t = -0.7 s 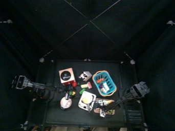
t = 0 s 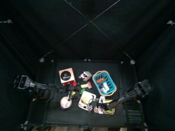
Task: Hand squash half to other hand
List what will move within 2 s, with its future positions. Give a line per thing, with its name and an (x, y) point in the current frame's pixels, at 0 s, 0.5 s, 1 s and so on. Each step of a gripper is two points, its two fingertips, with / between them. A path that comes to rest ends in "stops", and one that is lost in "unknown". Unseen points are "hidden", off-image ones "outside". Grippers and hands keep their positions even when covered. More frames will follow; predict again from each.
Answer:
yellow squash half: (107, 101) (92, 94) (91, 92) (90, 91) (90, 90)
left gripper: (79, 91)/(77, 98) (83, 90)/(82, 98) (87, 88)/(86, 95) (88, 88)/(88, 95) (90, 87)/(89, 94)
right gripper: (105, 103)/(107, 100) (91, 96)/(93, 93) (89, 94)/(92, 90) (89, 93)/(92, 90) (88, 92)/(92, 89)

